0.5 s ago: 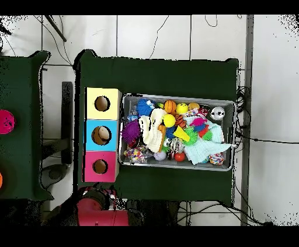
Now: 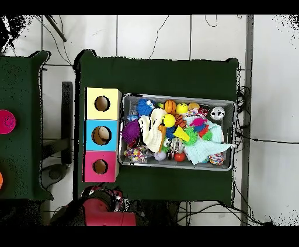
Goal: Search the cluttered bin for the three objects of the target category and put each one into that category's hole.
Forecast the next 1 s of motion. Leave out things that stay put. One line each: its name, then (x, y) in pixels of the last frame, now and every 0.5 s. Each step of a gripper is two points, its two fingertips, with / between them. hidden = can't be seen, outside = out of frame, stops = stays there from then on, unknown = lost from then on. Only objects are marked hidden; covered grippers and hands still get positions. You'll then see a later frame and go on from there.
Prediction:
gripper: (110, 183)/(122, 185) (127, 177)/(138, 181) (156, 161)/(166, 166)

